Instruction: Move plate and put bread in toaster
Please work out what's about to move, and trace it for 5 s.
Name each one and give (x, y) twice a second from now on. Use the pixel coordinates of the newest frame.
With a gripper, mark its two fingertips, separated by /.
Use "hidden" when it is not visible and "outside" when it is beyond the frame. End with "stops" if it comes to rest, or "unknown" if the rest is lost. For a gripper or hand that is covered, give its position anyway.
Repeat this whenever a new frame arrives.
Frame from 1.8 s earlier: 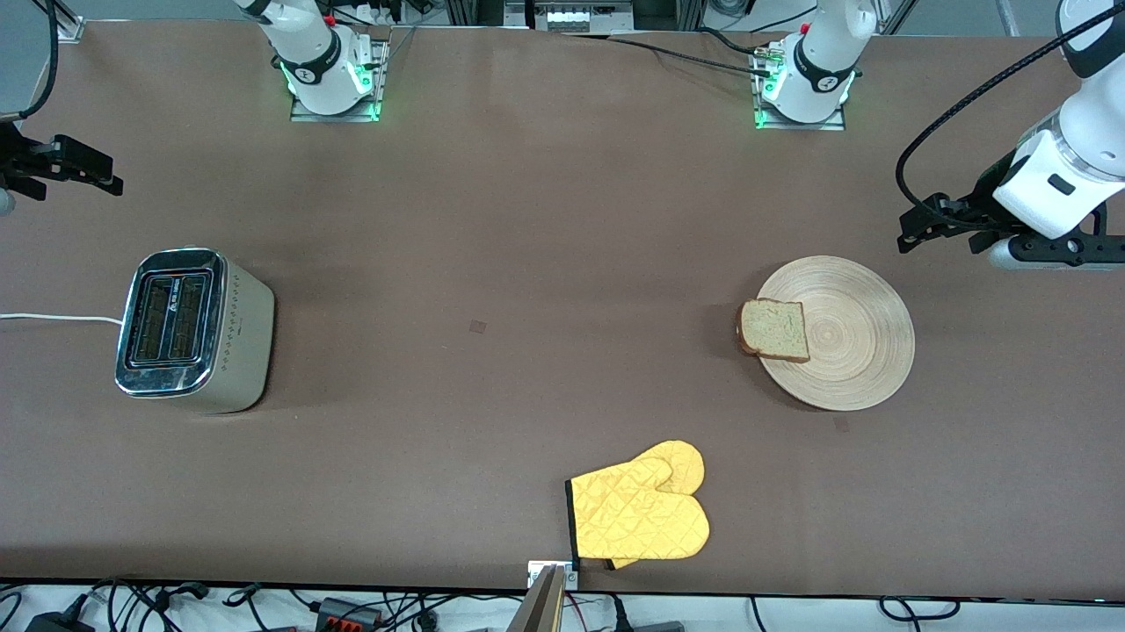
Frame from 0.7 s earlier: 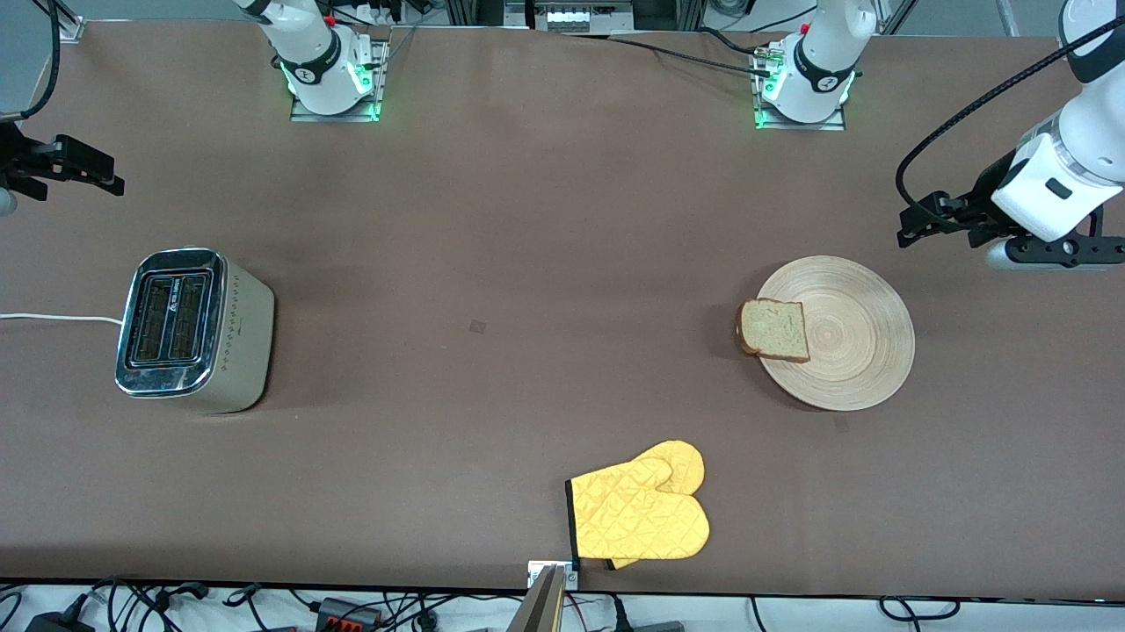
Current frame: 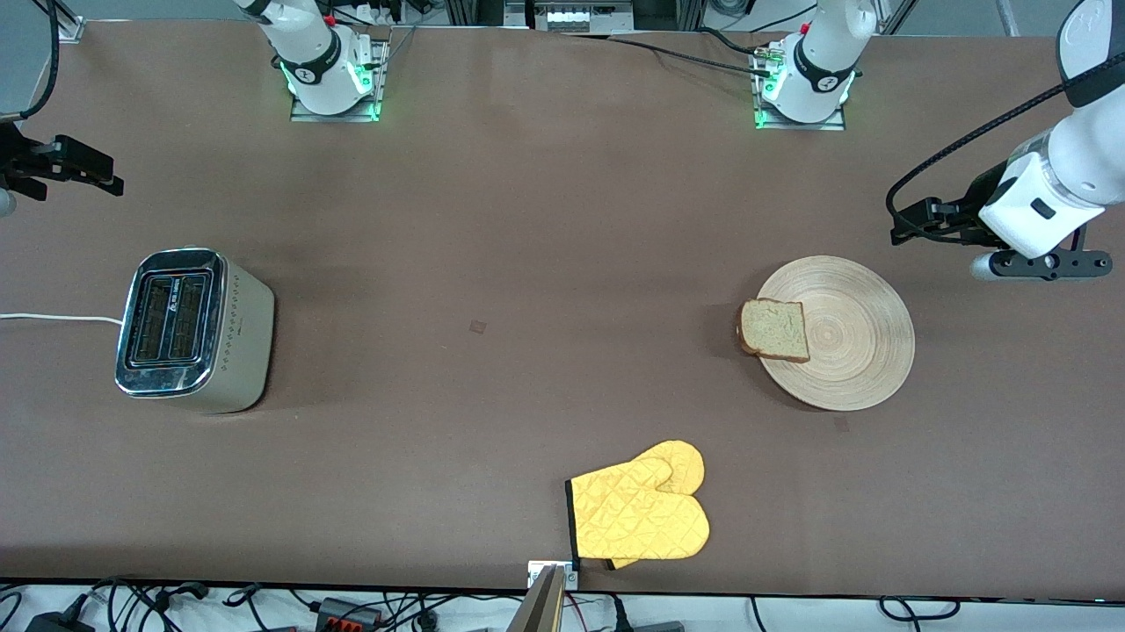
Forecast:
round wooden plate: (835, 334) (835, 334) (835, 334) (835, 334) (835, 334) (835, 334) (835, 334) (832, 332) (792, 331) (738, 331) (671, 333)
slice of bread: (773, 330) (773, 330) (773, 330) (773, 330) (773, 330) (773, 330) (773, 330) (773, 314) (735, 305) (683, 301) (615, 306)
robot's left gripper: (896, 238)/(959, 238) (937, 277)/(989, 273) (959, 316)/(979, 316) (941, 333)/(944, 342) (942, 344)/(946, 354) (926, 344)/(928, 357) (902, 341)/(902, 350) (893, 343)/(893, 345) (888, 339)/(888, 340) (834, 338)/(833, 339) (730, 356)/(731, 357)

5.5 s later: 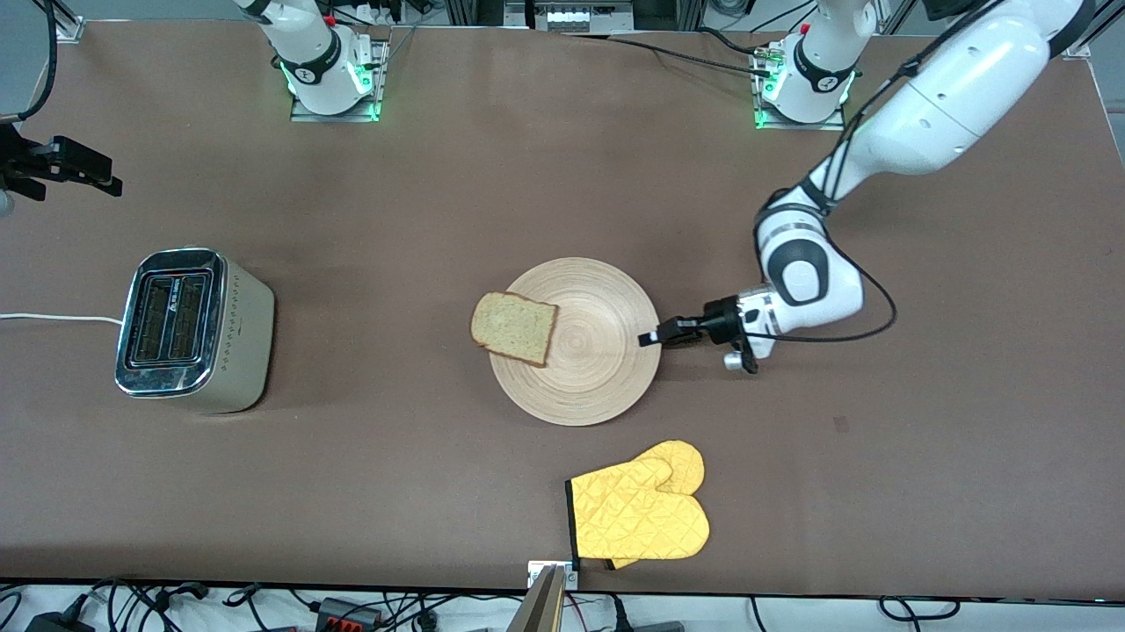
round wooden plate: (575, 341) (550, 333) (530, 327) stops
slice of bread: (515, 328) (492, 322) (474, 317) stops
robot's left gripper: (640, 343)/(641, 343) (590, 322)/(591, 323) (591, 324)/(594, 325) (616, 344)/(634, 353) (669, 355)/(686, 375) (737, 353)/(749, 375) (793, 333)/(826, 349) (821, 318)/(878, 332) (849, 265)/(918, 279) (903, 241)/(978, 248) (945, 213)/(1017, 215)
robot's right gripper: (46, 194)/(116, 190) (46, 194)/(116, 190) (46, 194)/(116, 190) (46, 194)/(116, 190) (66, 199)/(133, 193) (164, 249)/(209, 240) (240, 261)/(285, 264) (328, 293)/(366, 304) (382, 300)/(418, 310) (392, 303)/(428, 307) (409, 305)/(442, 304)

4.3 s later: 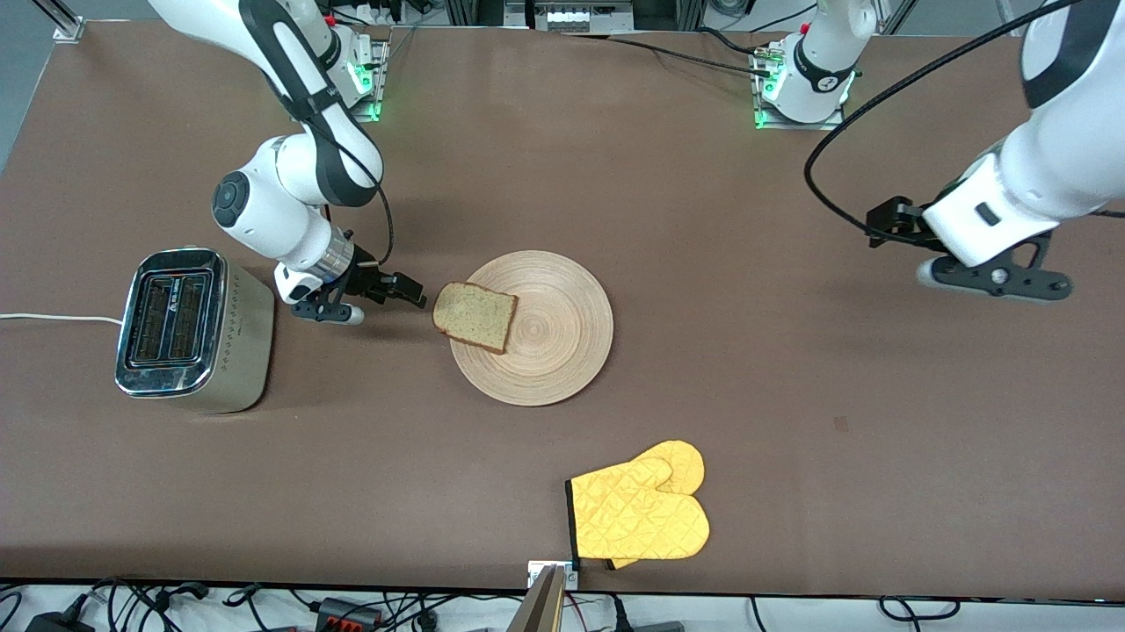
slice of bread: (476, 316) (476, 316) (476, 316) (476, 316) (476, 316) (476, 317) (473, 322) (466, 326) (447, 326) (423, 321) (310, 249)
robot's left gripper: (875, 240)/(947, 251) (943, 216)/(1016, 219) (940, 215)/(1010, 216) (947, 213)/(1017, 213) (959, 216)/(1030, 215) (938, 235)/(1008, 236) (943, 242)/(1013, 243) (935, 252)/(1006, 254) (934, 248)/(1007, 251) (933, 238)/(1007, 243) (942, 239)/(1015, 246)
robot's right gripper: (384, 301)/(422, 304) (406, 304)/(439, 305) (420, 304)/(451, 304) (428, 309)/(454, 309) (432, 309)/(454, 309) (437, 311)/(453, 311) (442, 317)/(452, 316) (441, 320)/(444, 320) (413, 329)/(416, 329) (393, 318)/(395, 317) (276, 251)/(280, 251)

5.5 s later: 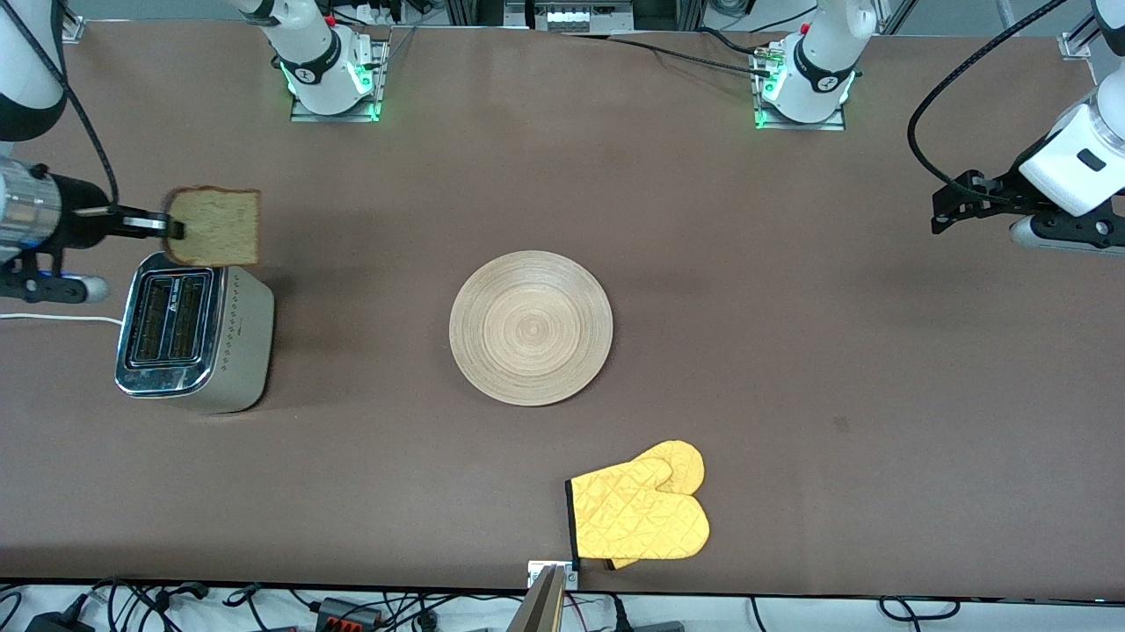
slice of bread: (213, 226) (144, 235) (140, 287) (147, 315) (163, 322) (171, 321) stops
robot's right gripper: (178, 231)/(184, 231) (108, 239)/(114, 239) (99, 302)/(105, 301) (111, 325)/(118, 324) (141, 332)/(147, 331) (147, 334)/(178, 330) (96, 308)/(163, 299) (79, 294)/(151, 281) (61, 256)/(135, 245) (70, 247)/(142, 236) (52, 219)/(122, 213)

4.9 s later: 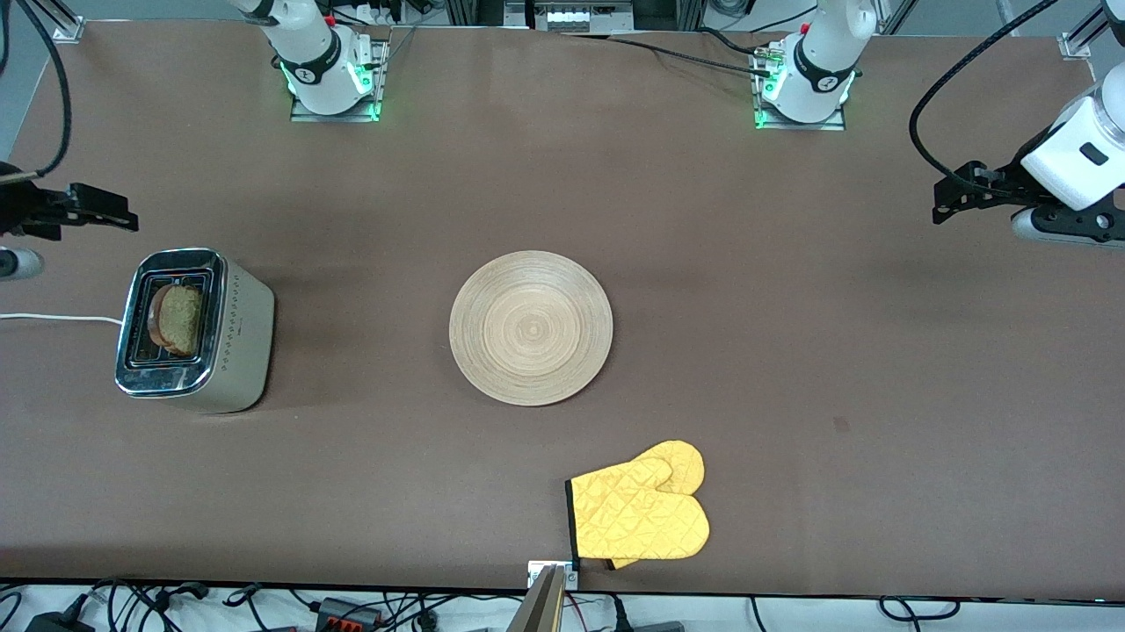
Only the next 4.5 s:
robot's right gripper: (60, 231)/(131, 222) (42, 201)/(110, 195) (75, 203)/(146, 202) (71, 203)/(142, 203) (71, 203)/(142, 203) (70, 203)/(141, 203) (67, 202)/(138, 203) (45, 199)/(115, 203) (38, 199)/(108, 205) (32, 198)/(102, 205)

